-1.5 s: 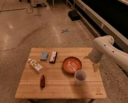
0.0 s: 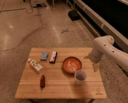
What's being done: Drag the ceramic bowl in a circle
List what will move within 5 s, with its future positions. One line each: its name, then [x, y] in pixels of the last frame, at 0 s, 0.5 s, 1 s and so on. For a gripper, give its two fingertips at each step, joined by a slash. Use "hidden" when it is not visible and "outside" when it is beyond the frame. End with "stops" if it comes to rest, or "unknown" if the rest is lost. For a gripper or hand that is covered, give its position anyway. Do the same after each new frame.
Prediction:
red ceramic bowl: [72, 65] [72, 65] [72, 65] [72, 65] [72, 65] [72, 65] [72, 65] [72, 65] [72, 65] [70, 62] [71, 58]
robot's right gripper: [93, 71]/[83, 59] [89, 71]/[79, 61] [85, 71]/[75, 62] [84, 70]/[75, 61] [83, 69]/[74, 60] [82, 68]/[73, 60] [82, 68]/[73, 59] [82, 67]/[73, 59] [81, 66]/[72, 59] [78, 64]/[74, 61] [77, 63]/[75, 62]

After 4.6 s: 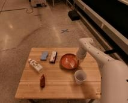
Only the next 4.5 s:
red ceramic bowl: [69, 62] [71, 57] [79, 59] [76, 59] [73, 59] [75, 60] [74, 59] [71, 56] [71, 57] [71, 58]
robot's right gripper: [78, 64]/[74, 61] [78, 63]/[76, 62] [87, 66]/[85, 65] [83, 65]/[81, 63] [78, 63]/[76, 62] [80, 65]/[78, 64] [83, 66]/[80, 65] [79, 61]/[77, 60] [80, 62]/[76, 60] [81, 64]/[74, 61]

